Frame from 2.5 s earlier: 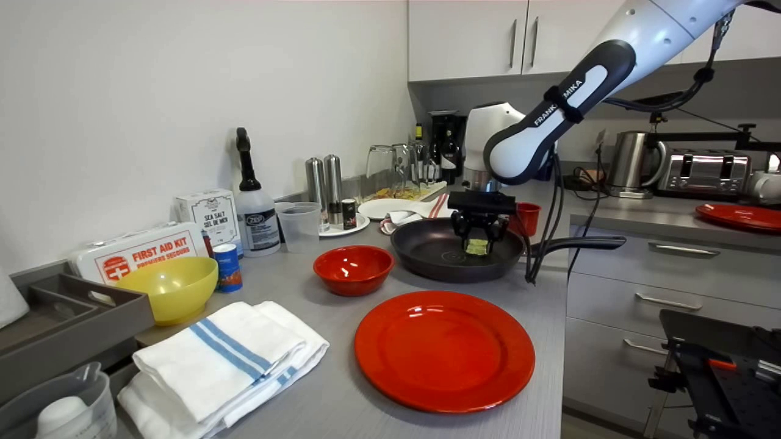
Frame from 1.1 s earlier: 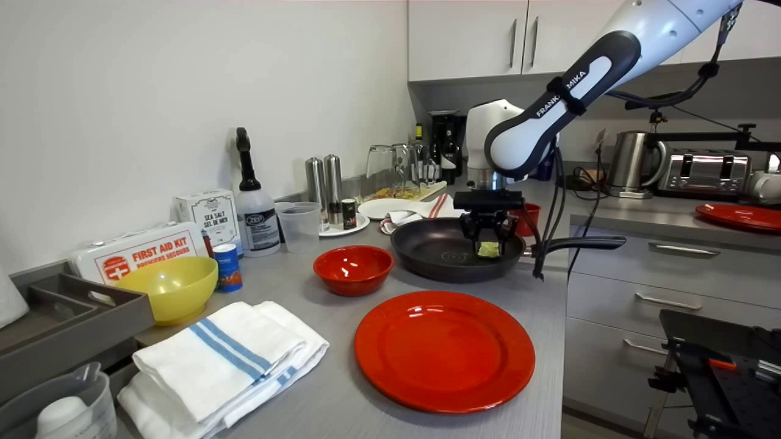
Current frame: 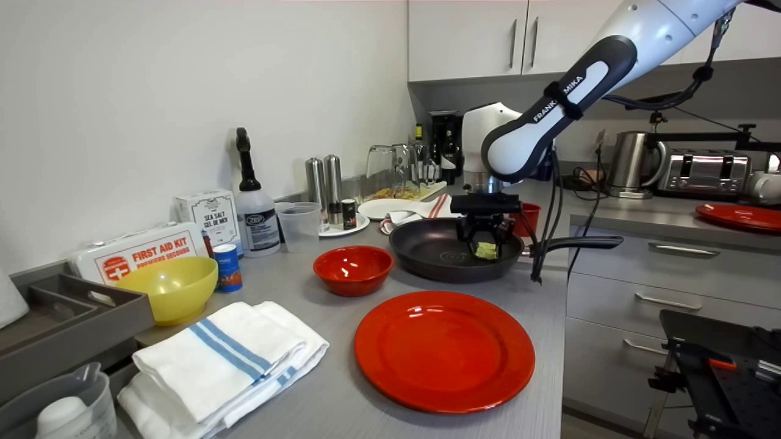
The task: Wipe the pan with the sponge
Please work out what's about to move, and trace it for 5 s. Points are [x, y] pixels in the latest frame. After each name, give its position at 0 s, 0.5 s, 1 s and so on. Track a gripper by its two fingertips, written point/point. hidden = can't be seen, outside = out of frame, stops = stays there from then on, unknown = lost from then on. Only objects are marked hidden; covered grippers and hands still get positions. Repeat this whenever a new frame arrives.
yellow-green sponge: [487, 250] [462, 252] [438, 254] [429, 253] [436, 250] [449, 247] [459, 247] [466, 247] [455, 247] [442, 246] [432, 245]
gripper: [497, 258]/[477, 257] [472, 258]/[452, 257] [449, 260]/[429, 259] [439, 260]/[419, 259] [446, 257]/[426, 256] [462, 254]/[442, 252] [480, 252]/[461, 252] [477, 254]/[457, 253] [467, 255]/[448, 253] [452, 254]/[434, 251] [442, 252]/[424, 248]

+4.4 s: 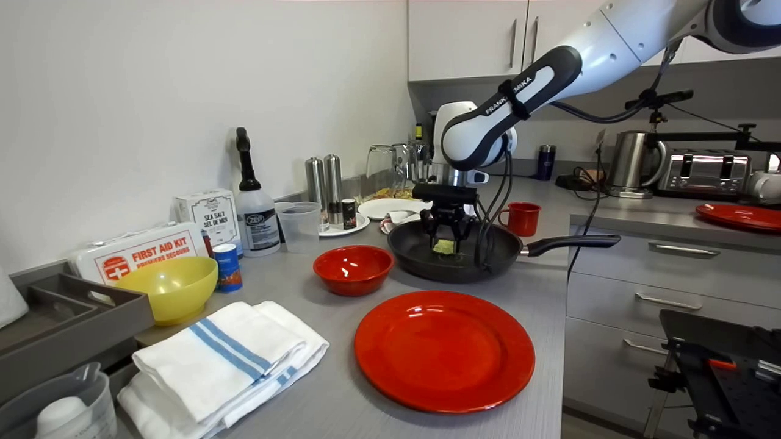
yellow-green sponge: [444, 246] [434, 245] [424, 245] [416, 249] [415, 250] [423, 244] [432, 239] [435, 237] [426, 242] [415, 249] [417, 248]
gripper: [455, 255]/[437, 251] [444, 252]/[426, 248] [436, 253]/[419, 249] [425, 259]/[407, 256] [423, 261]/[404, 257] [434, 253]/[416, 249] [442, 248]/[425, 244] [446, 246]/[430, 242] [437, 251]/[420, 247] [422, 262]/[403, 258] [427, 258]/[409, 254]

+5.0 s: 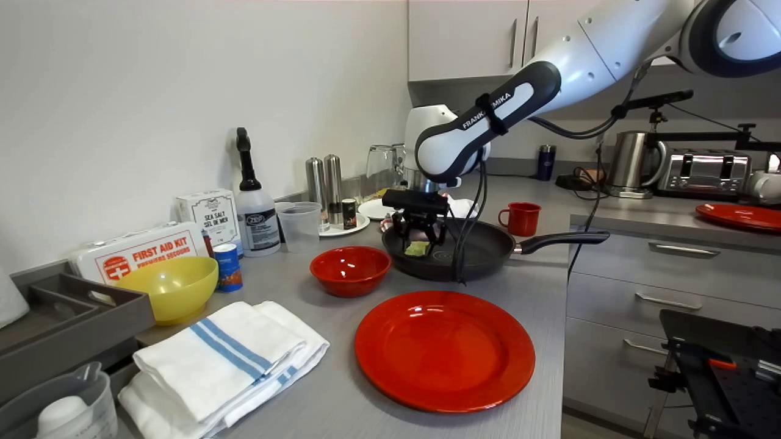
yellow-green sponge: [417, 248] [431, 240] [441, 241] [451, 244] [462, 247] [449, 248] [432, 248] [442, 248] [458, 250] [465, 251] [438, 252]
gripper: [427, 258]/[409, 254] [442, 248]/[425, 245] [449, 249]/[431, 245] [474, 255]/[455, 252] [477, 257]/[458, 254] [454, 257]/[435, 253] [440, 256]/[422, 253] [447, 257]/[428, 253] [473, 259]/[453, 255] [478, 258]/[457, 256] [445, 261]/[425, 258]

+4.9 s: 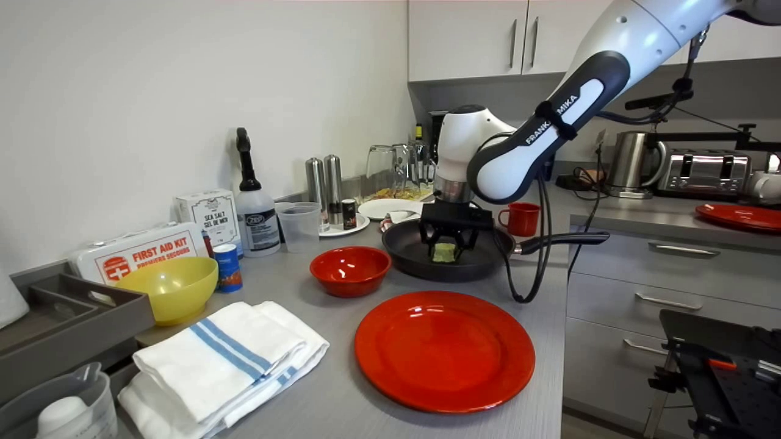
yellow-green sponge: [444, 252] [423, 250] [436, 246] [450, 242] [466, 240] [461, 241] [436, 247] [423, 248] [433, 247] [454, 246] [463, 250]
gripper: [454, 261]/[434, 258] [431, 260]/[412, 257] [433, 257]/[413, 254] [459, 251]/[440, 248] [479, 247]/[460, 245] [471, 250]/[453, 247] [440, 257]/[421, 253] [426, 259]/[407, 255] [438, 256]/[419, 253] [466, 254]/[447, 252] [479, 255]/[460, 252]

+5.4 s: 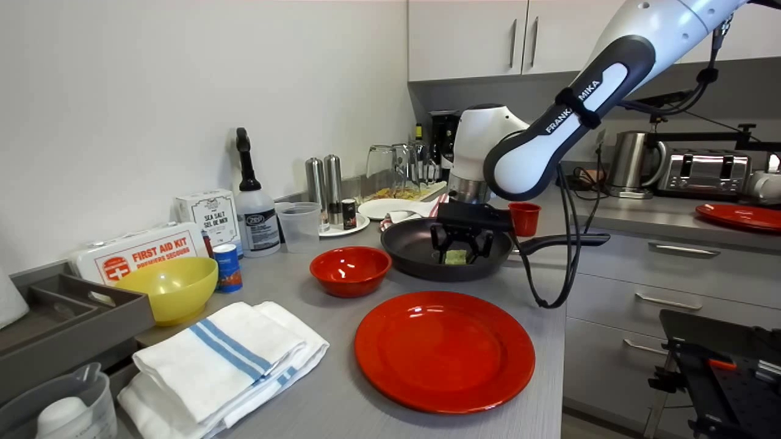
yellow-green sponge: [455, 257] [453, 257] [451, 256] [453, 247] [456, 241] [454, 244] [450, 250] [447, 256] [446, 252] [450, 243] [453, 236]
gripper: [465, 269]/[444, 265] [450, 282]/[428, 278] [458, 271]/[437, 267] [462, 259]/[442, 255] [467, 248]/[449, 244] [456, 256]/[437, 252] [453, 264]/[434, 259] [457, 272]/[436, 268] [458, 264]/[438, 260] [459, 252]/[441, 249] [464, 242]/[446, 239]

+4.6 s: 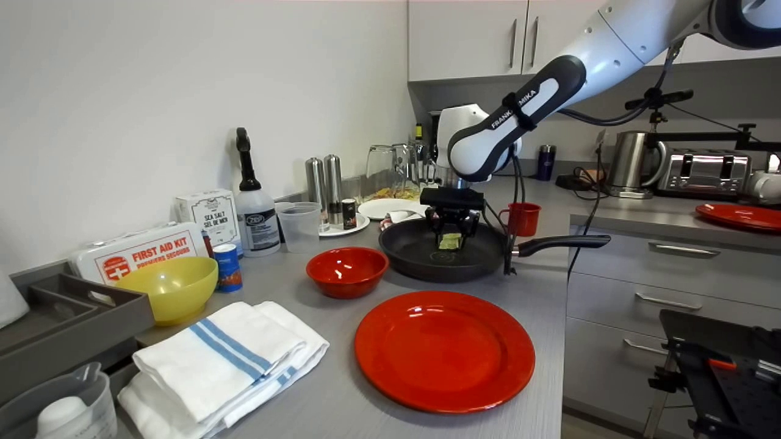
yellow-green sponge: [450, 241] [454, 235] [447, 240] [444, 247] [441, 255] [444, 259] [444, 252] [446, 243] stops
gripper: [460, 249]/[442, 246] [464, 241]/[447, 239] [459, 246]/[441, 243] [446, 260]/[427, 256] [447, 274]/[426, 269] [455, 275]/[433, 271] [455, 265]/[435, 262] [456, 255]/[438, 253] stops

